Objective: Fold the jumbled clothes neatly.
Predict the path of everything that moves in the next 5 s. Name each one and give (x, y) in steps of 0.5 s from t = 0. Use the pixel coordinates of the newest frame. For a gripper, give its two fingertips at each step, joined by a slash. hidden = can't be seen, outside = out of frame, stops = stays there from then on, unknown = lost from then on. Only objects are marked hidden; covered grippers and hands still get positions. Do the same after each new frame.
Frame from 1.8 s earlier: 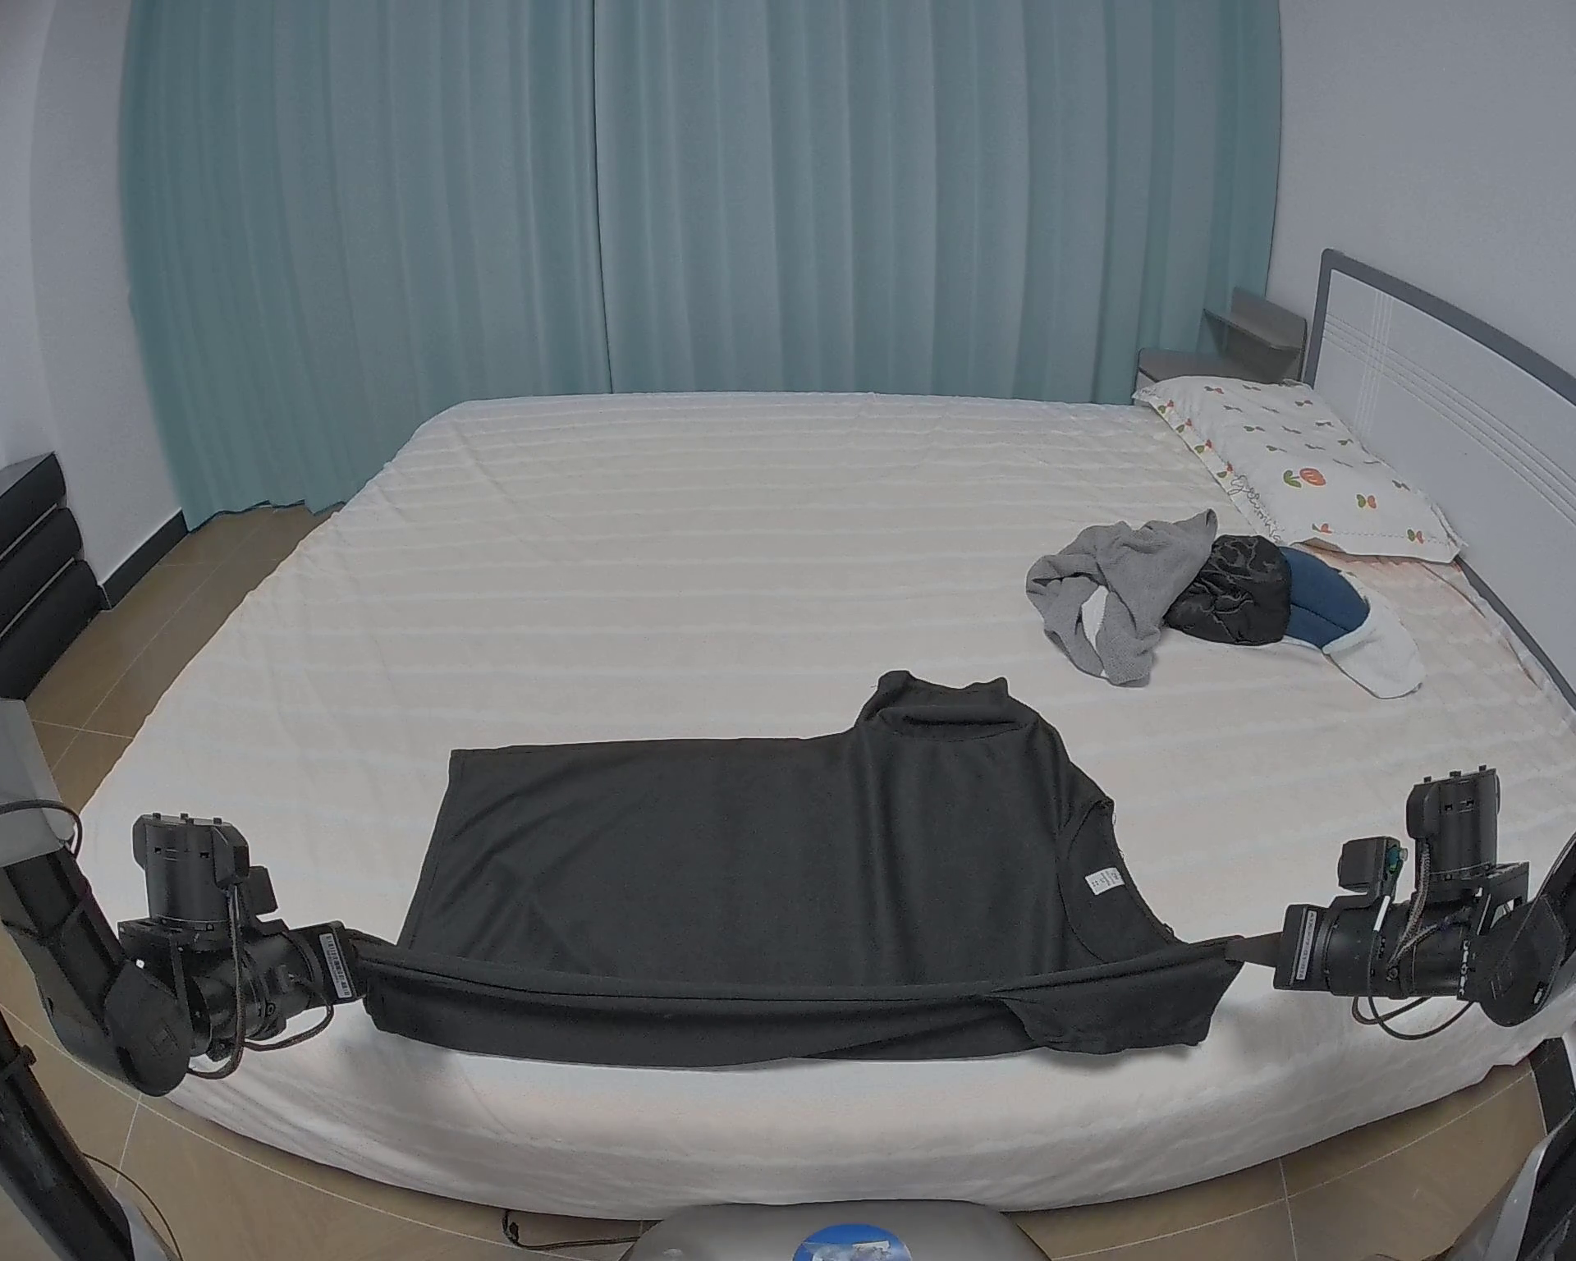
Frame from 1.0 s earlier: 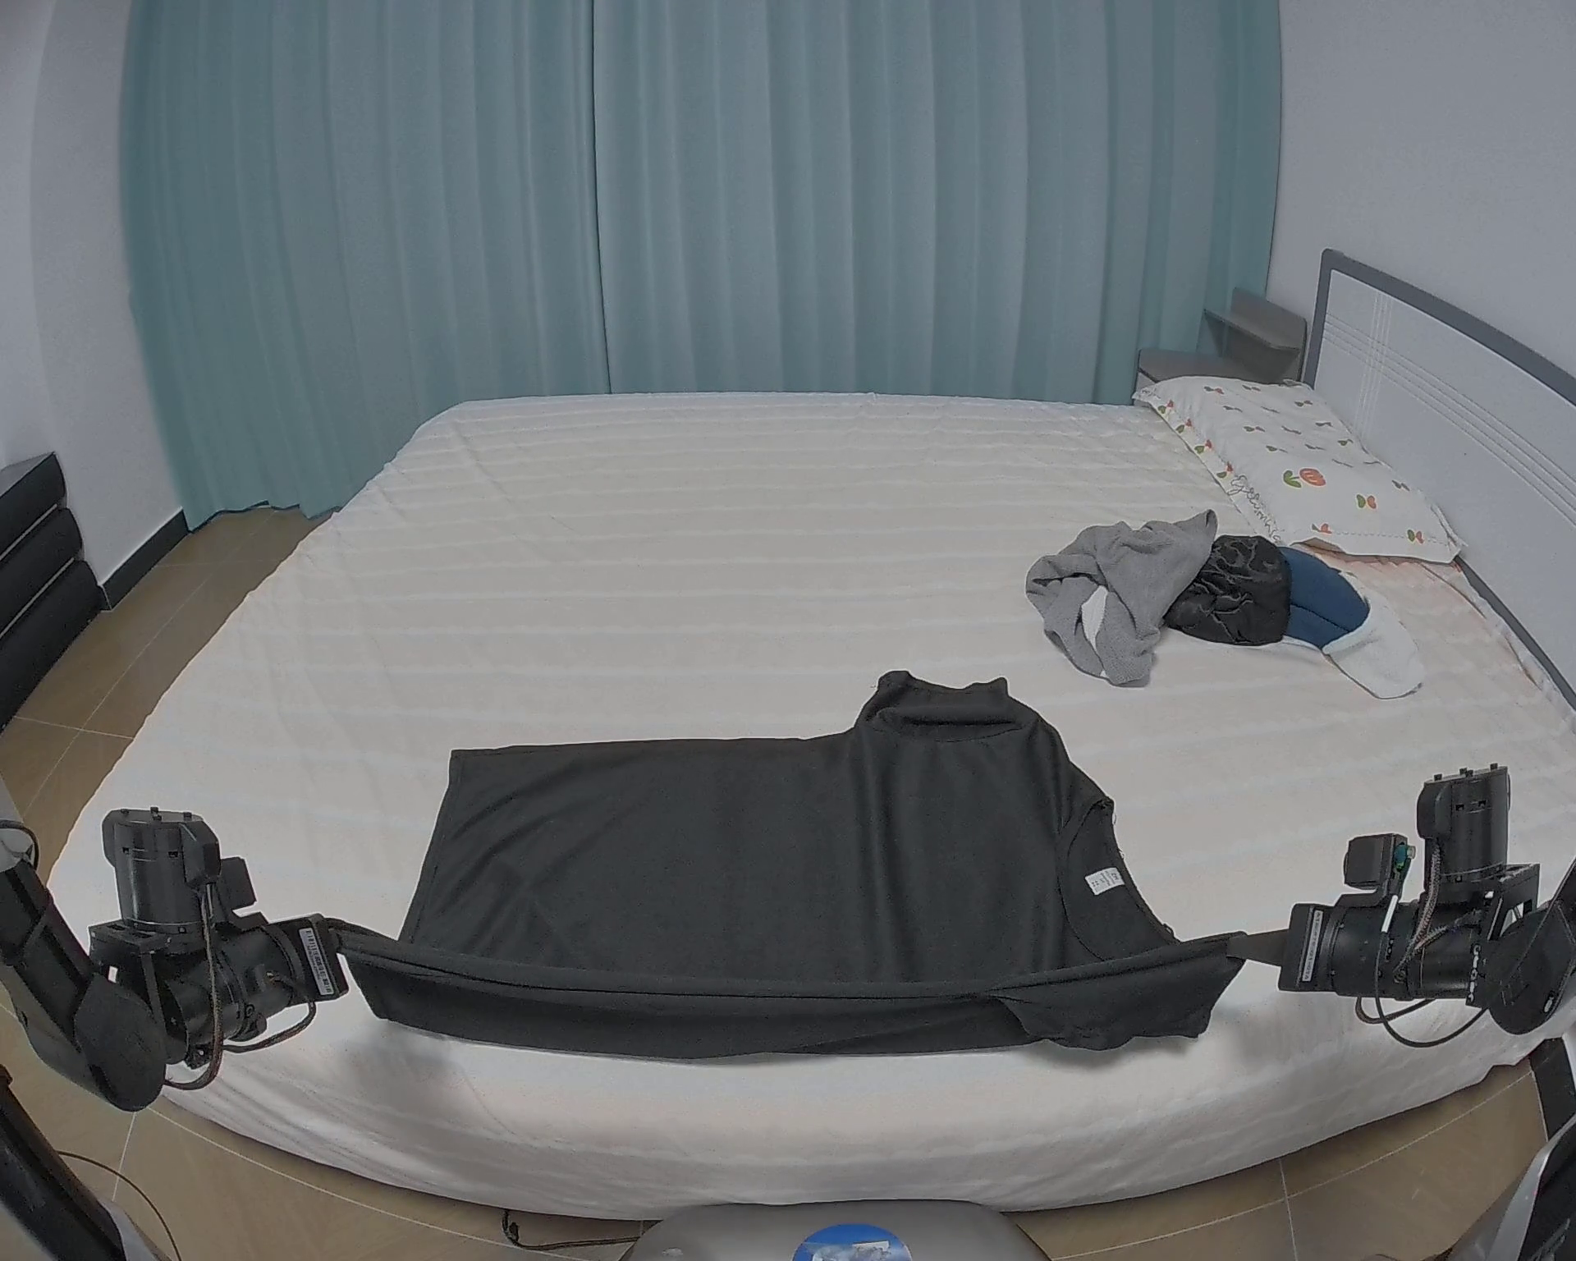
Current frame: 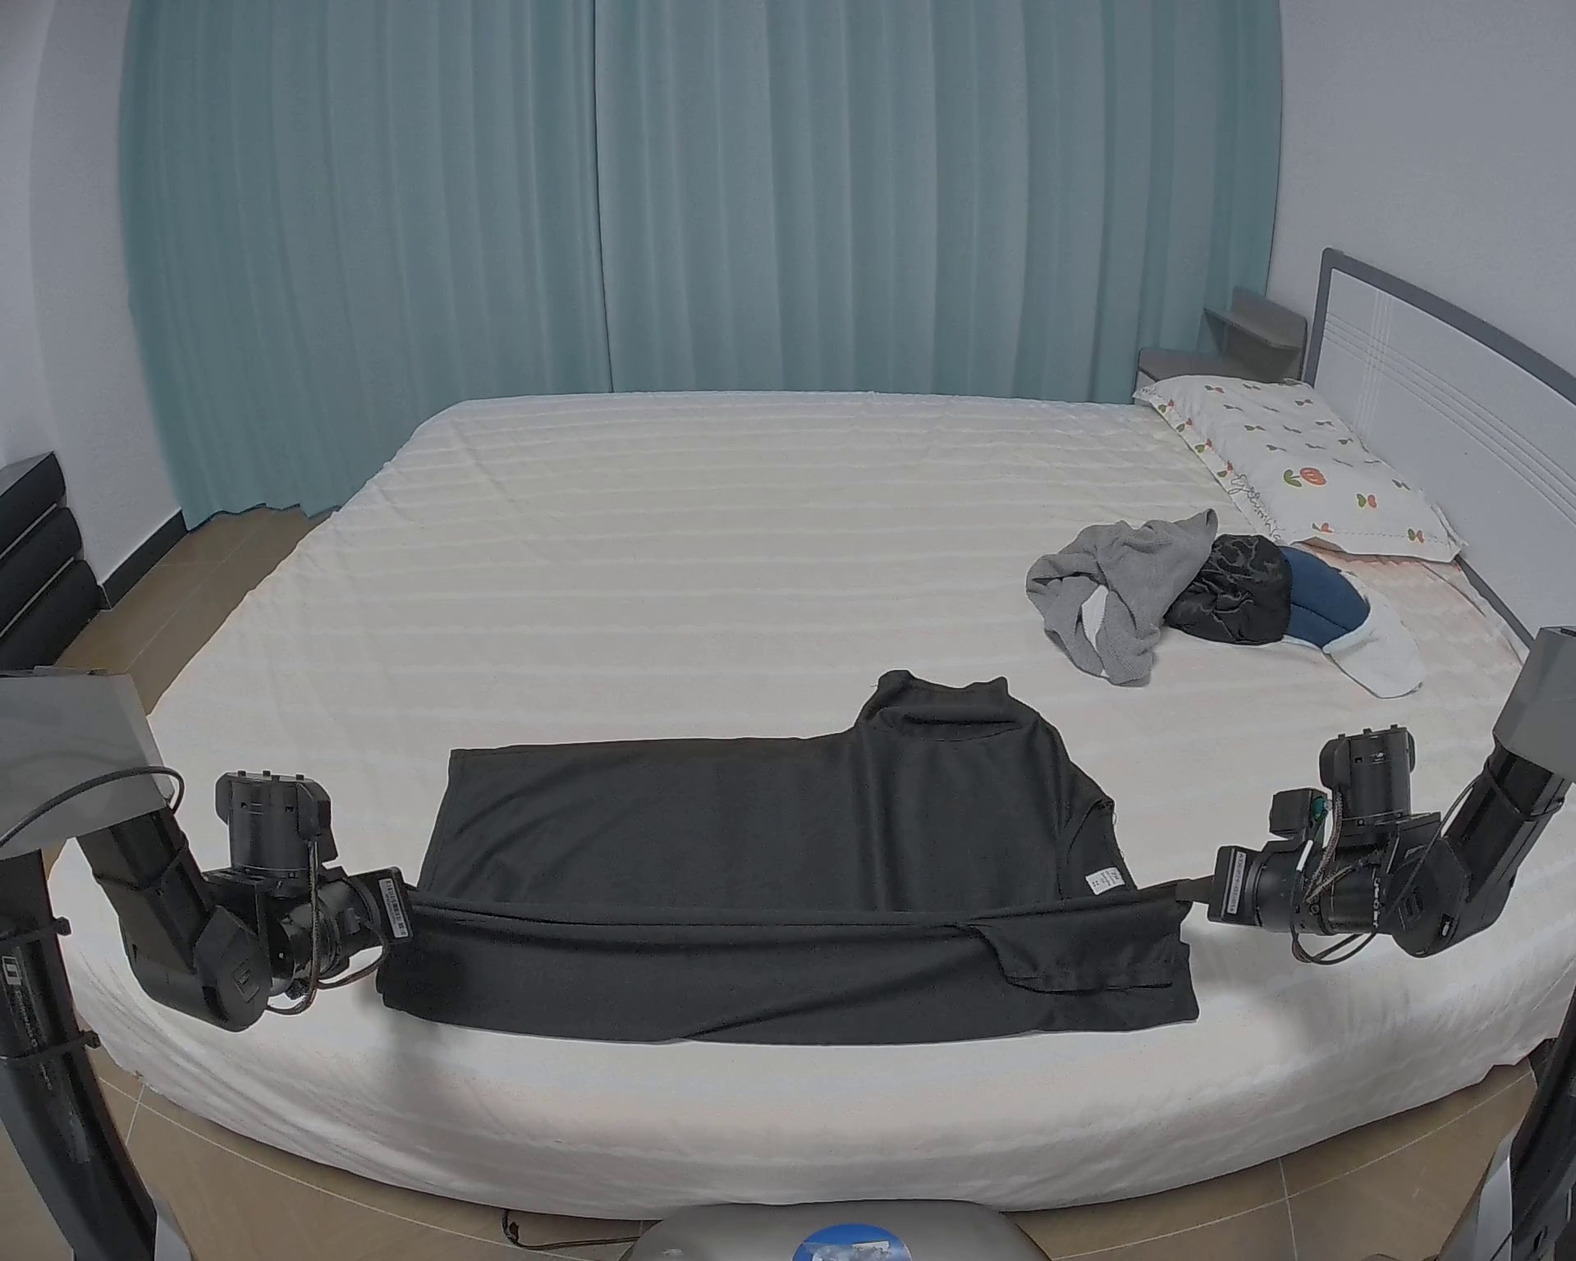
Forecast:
robot's left gripper: (381, 896)/(386, 895) (373, 899)/(378, 898) (359, 893)/(365, 892) (389, 896)/(394, 895) (423, 898)/(433, 896) (376, 906)/(460, 867) (374, 920)/(449, 870) (393, 932)/(457, 870) (394, 932)/(458, 870) (391, 923)/(454, 859) (389, 894)/(448, 825)
robot's right gripper: (1187, 878)/(1191, 879) (1188, 872)/(1192, 873) (1189, 861)/(1193, 862) (1173, 860)/(1177, 861) (1141, 863)/(1157, 868) (1103, 836)/(1165, 895) (1112, 827)/(1173, 876) (1091, 831)/(1147, 872) (1076, 854)/(1133, 888) (1114, 876)/(1117, 877) (1144, 857)/(1147, 859)

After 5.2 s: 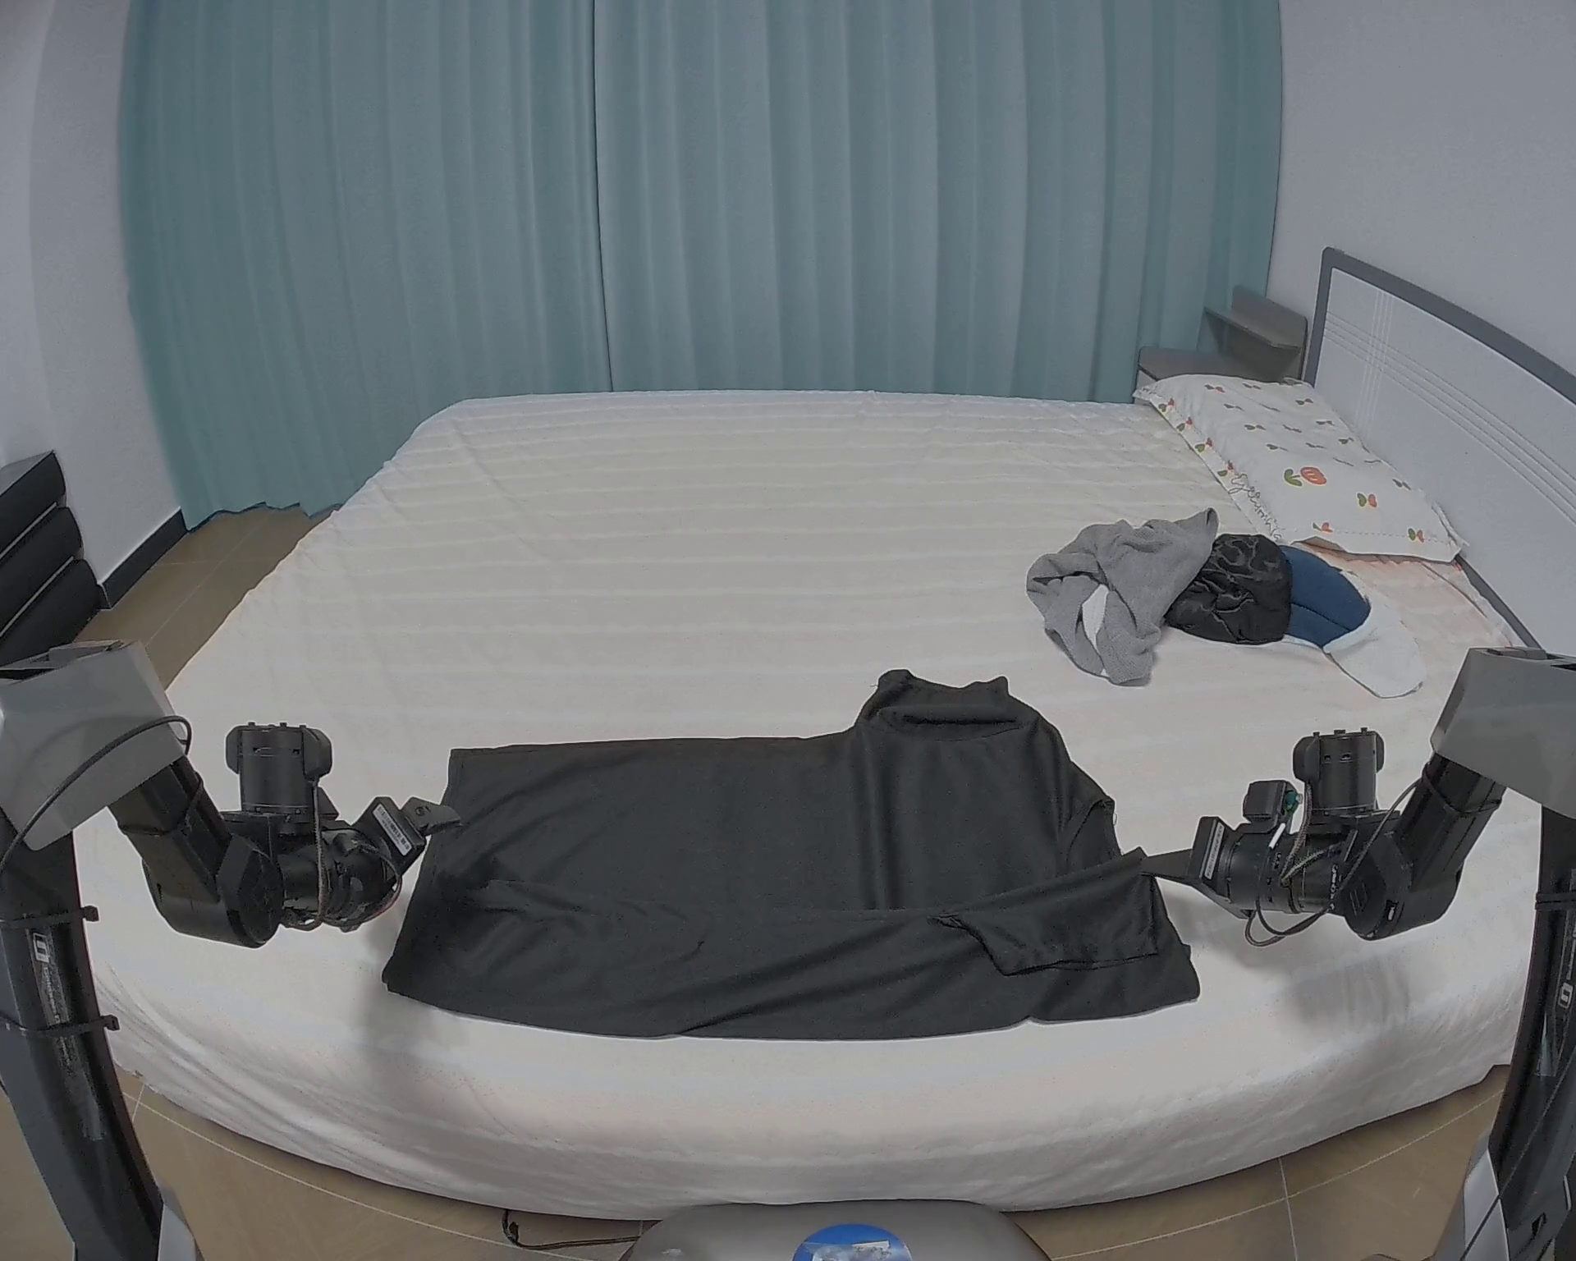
robot's left gripper: (395, 890)/(457, 821) (433, 885)/(503, 822) (458, 871)/(463, 867) (420, 876)/(424, 873) (348, 900)/(353, 896) (327, 933)/(332, 930) (335, 966)/(340, 962) (346, 960)/(351, 956) (374, 922)/(378, 918) (399, 920)/(403, 916) (409, 924)/(422, 913)
robot's right gripper: (1149, 855)/(1152, 857) (1145, 863)/(1148, 865) (1144, 871)/(1147, 873) (1160, 861)/(1163, 863) (1194, 868)/(1197, 869) (1209, 897)/(1212, 898) (1219, 930)/(1222, 931) (1209, 934)/(1212, 935) (1182, 897)/(1185, 898) (1158, 880)/(1161, 881) (1146, 875)/(1149, 876)

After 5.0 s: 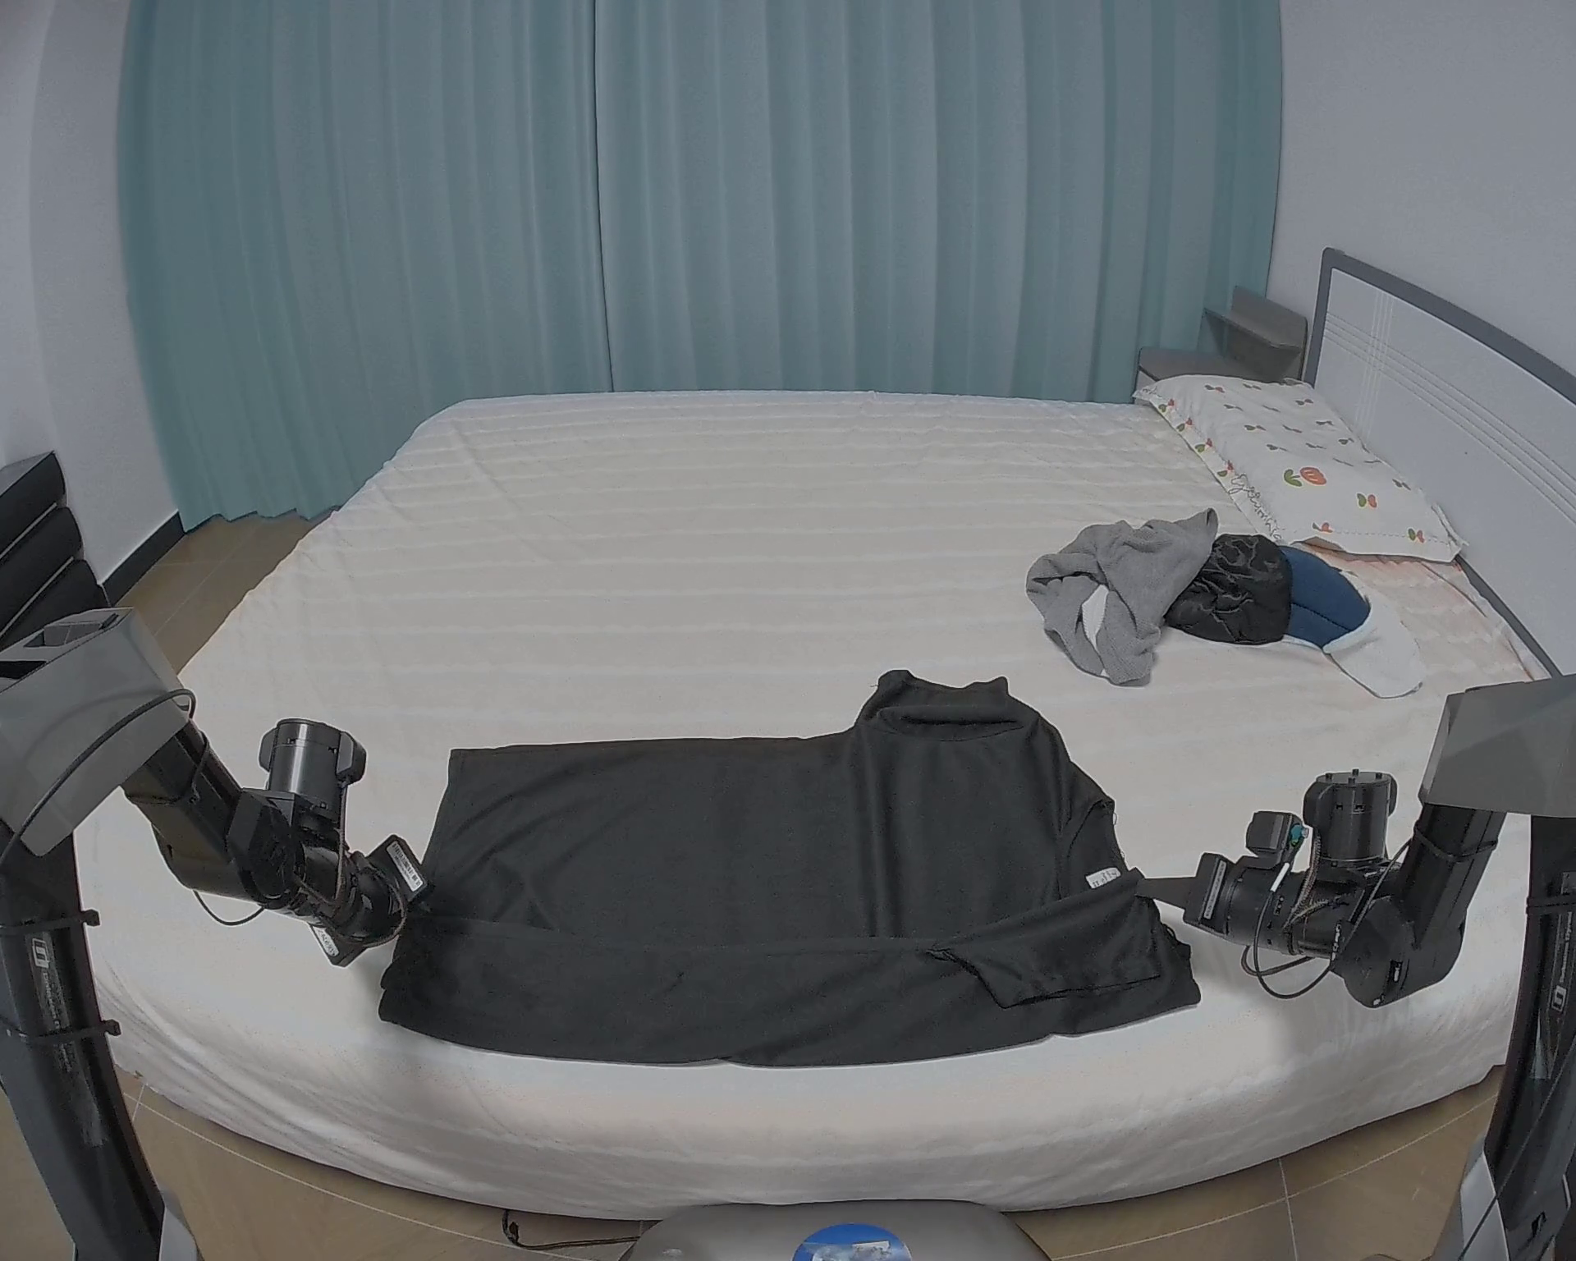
robot's left gripper: (409, 924)/(422, 913) (385, 955)/(455, 888) (367, 946)/(421, 863) stops
robot's right gripper: (1146, 875)/(1149, 876) (1133, 836)/(1184, 873) (1096, 871)/(1140, 950) (1050, 919)/(1100, 993) (1053, 915)/(1104, 989) (1079, 959)/(1082, 962) (1089, 972)/(1092, 976) (1096, 887)/(1144, 963) (1086, 891)/(1134, 964) (1103, 908)/(1151, 982) (1110, 907)/(1157, 978)

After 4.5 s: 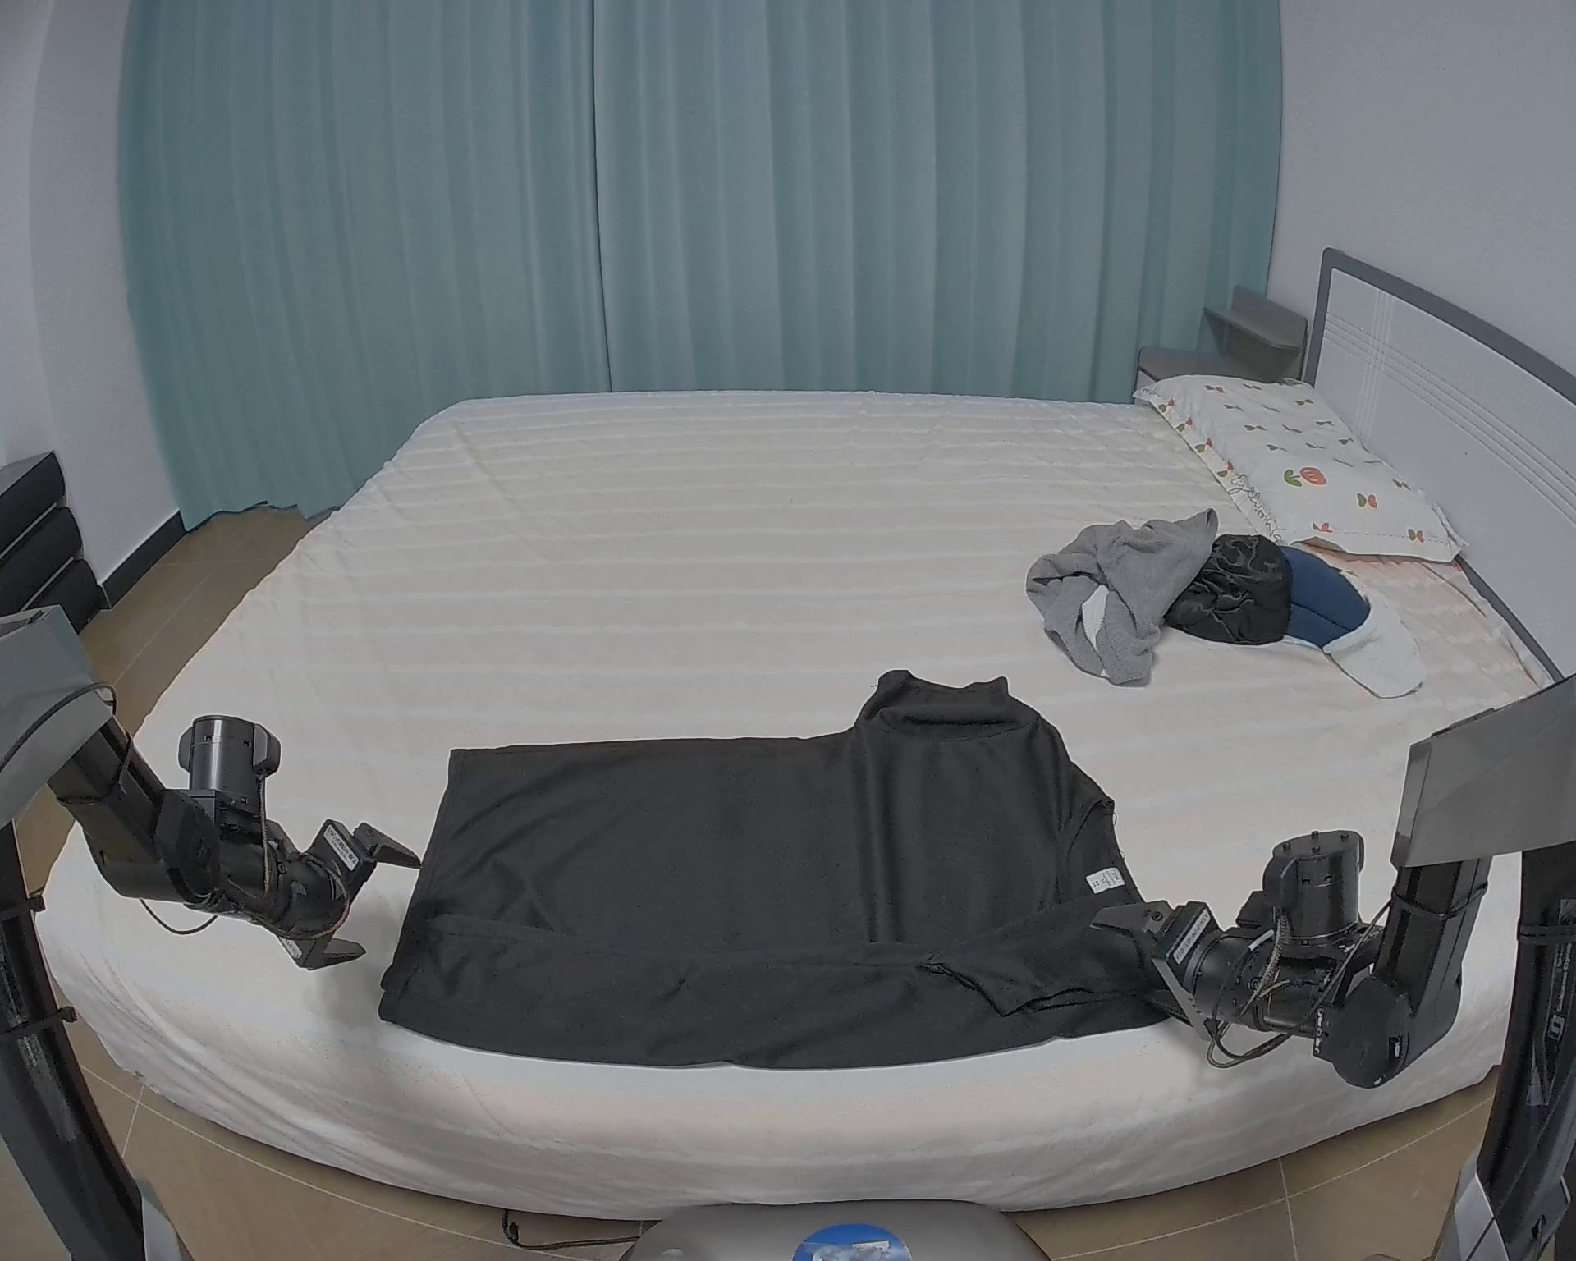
black T-shirt: (803, 894) (803, 894) (803, 894) (803, 894) (803, 894) (803, 894) (807, 895) (827, 902) (835, 929) (826, 944) (816, 959)
robot's left gripper: (363, 948)/(416, 864) (362, 948)/(416, 864) (362, 947)/(415, 864) (362, 947)/(415, 863) (362, 946)/(415, 861) (362, 943)/(414, 858) (363, 939)/(413, 852) (362, 939)/(413, 853) (370, 934)/(417, 842) (377, 939)/(426, 846) (373, 889)/(422, 795)
robot's right gripper: (1103, 908)/(1151, 982) (1110, 907)/(1157, 978) (1138, 940)/(1141, 943) (1153, 941)/(1156, 945) (1167, 965)/(1169, 968) (1145, 945)/(1197, 995) (1158, 914)/(1209, 974) (1160, 903)/(1210, 964) (1163, 889)/(1212, 953) stops

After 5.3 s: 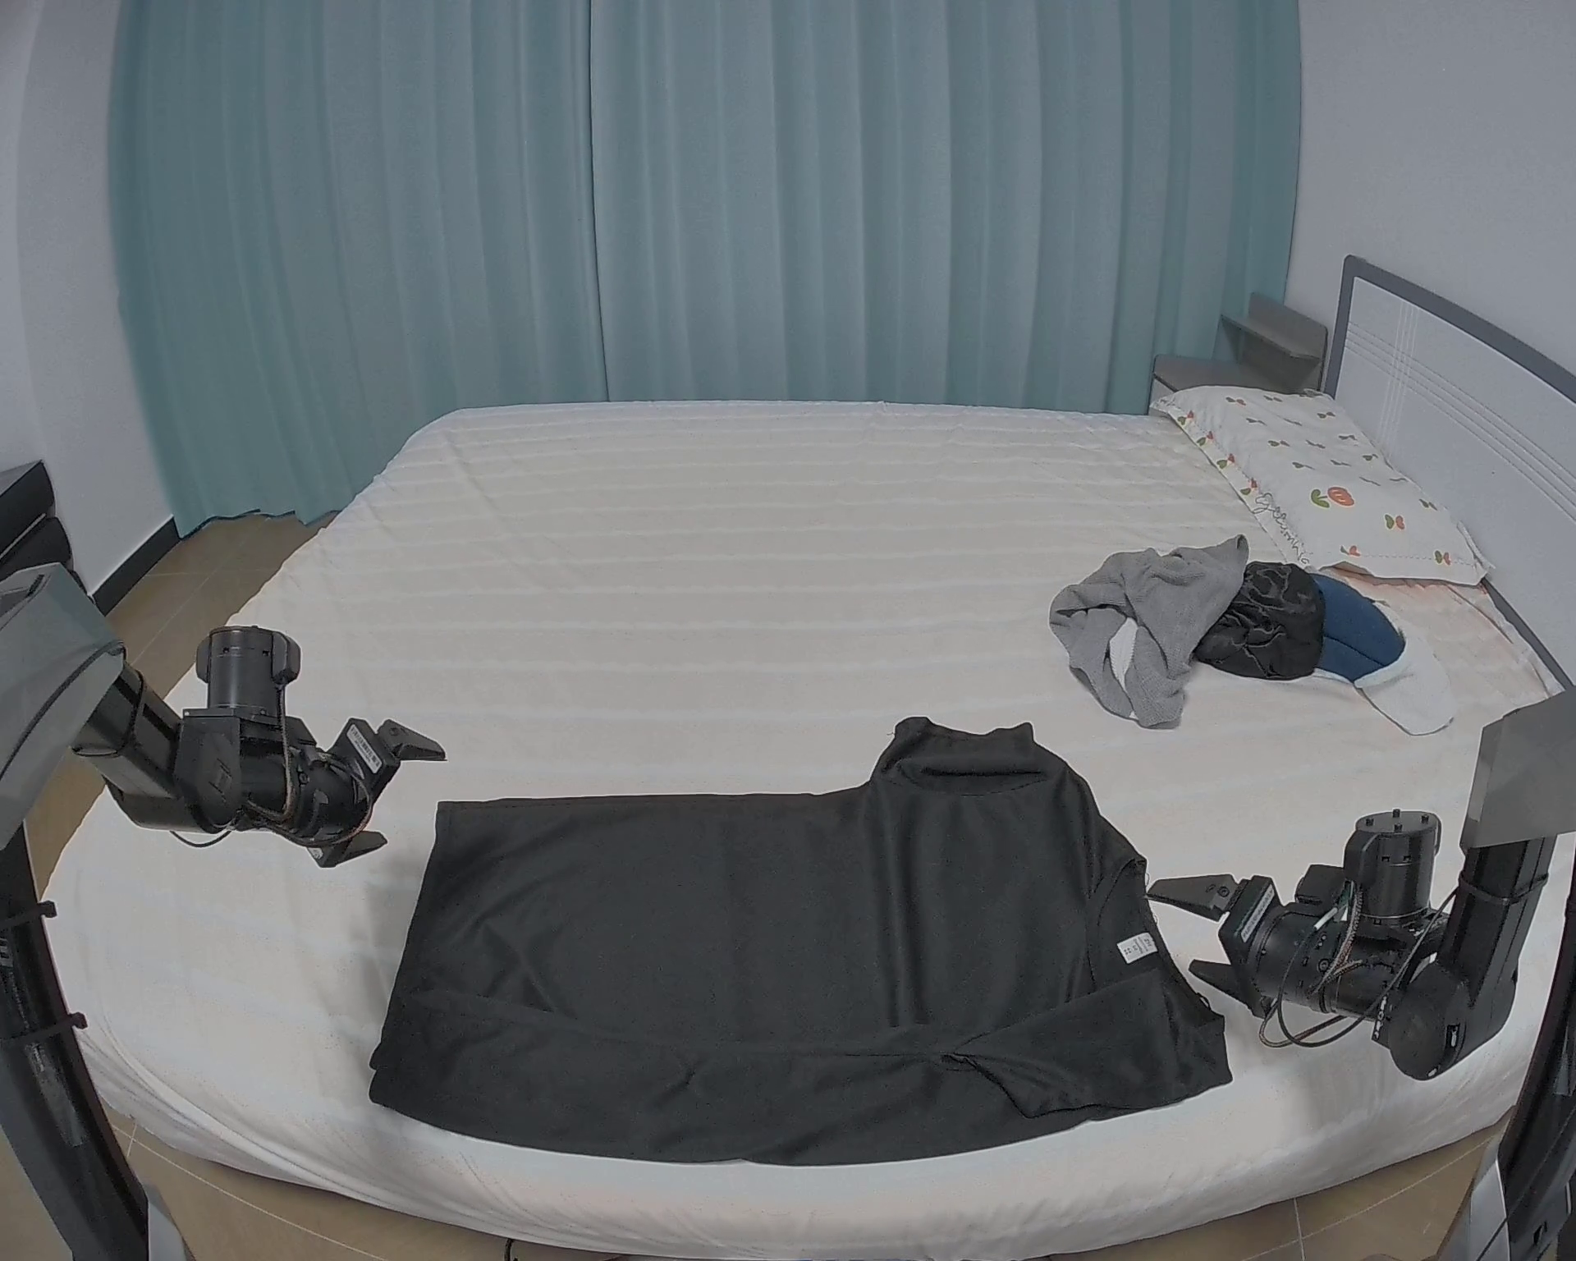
black T-shirt: (810, 968) (810, 968) (810, 968) (810, 968) (810, 968) (807, 964) (805, 963) (805, 963) (803, 961) (798, 950) (792, 936)
robot's left gripper: (384, 839)/(440, 757) (425, 803)/(493, 753) (440, 808)/(506, 766) (437, 815)/(500, 766) (464, 802)/(469, 799) (450, 776)/(454, 771) (443, 769)/(447, 765) (445, 776)/(449, 771) (441, 773)/(445, 768) (417, 742)/(421, 737) (411, 731)/(415, 727)
robot's right gripper: (1159, 880)/(1197, 954) (1182, 864)/(1207, 946) (1179, 873)/(1204, 955) (1178, 875)/(1203, 957) (1182, 860)/(1207, 941) (1147, 798)/(1180, 872) (1078, 736)/(1134, 793) (1033, 729)/(1093, 777) (1071, 759)/(1074, 761) (1080, 718)/(1083, 721) (1101, 711)/(1104, 714)

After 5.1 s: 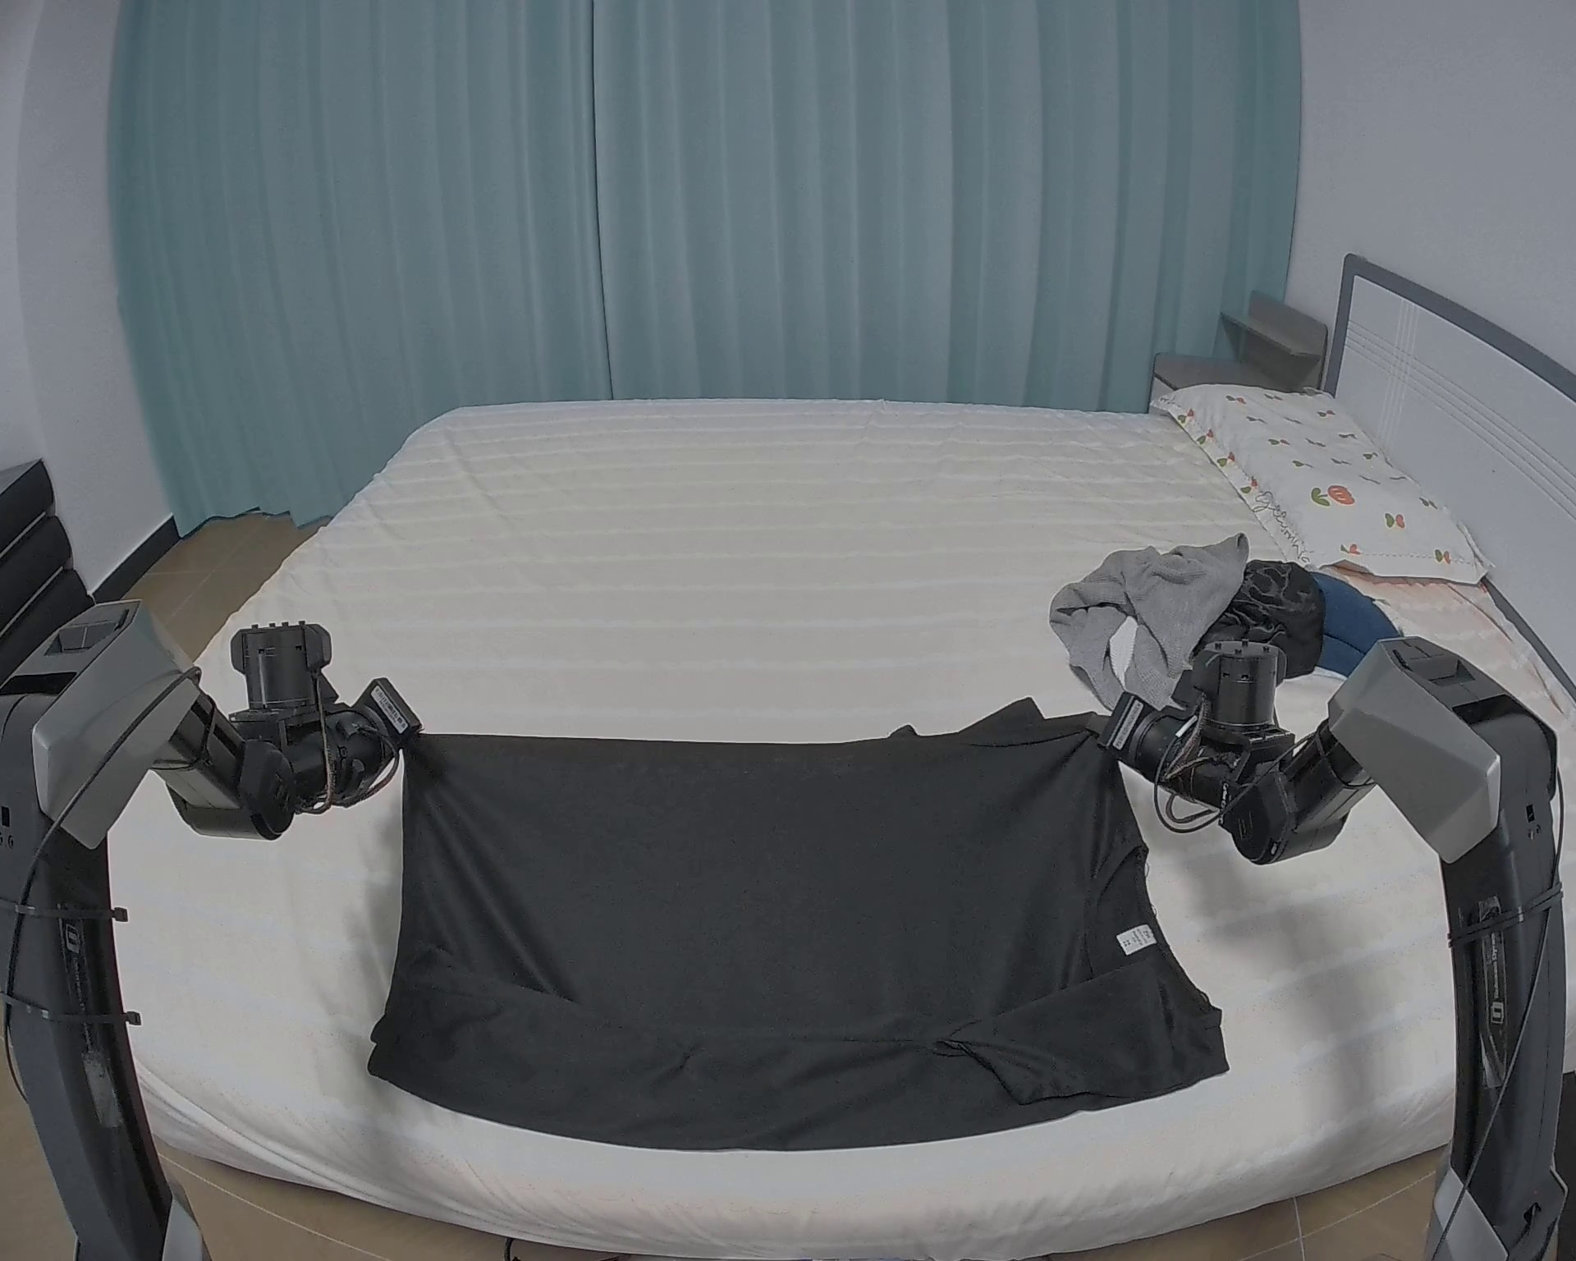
black T-shirt: (791, 933) (789, 926) (788, 919) (788, 930) (794, 943) (791, 929) (793, 933) (798, 953) (810, 978) stops
robot's left gripper: (411, 731)/(415, 727) (410, 731)/(414, 727) (410, 731)/(414, 726) (415, 740)/(420, 735) (413, 768)/(417, 764) (414, 740)/(419, 736) (415, 758)/(420, 754) (405, 793)/(409, 790) (399, 870)/(405, 868) (400, 914)/(405, 911) (394, 941)/(410, 935)
robot's right gripper: (1103, 712)/(1106, 714) (1114, 690)/(1117, 693) (1124, 685)/(1127, 687) (1119, 721)/(1122, 724) (1126, 763)/(1129, 765) (1118, 704)/(1122, 706) (1121, 723)/(1125, 725) (1132, 763)/(1136, 765) (1143, 861)/(1147, 862) (1147, 891)/(1151, 892) (1153, 921)/(1156, 921)

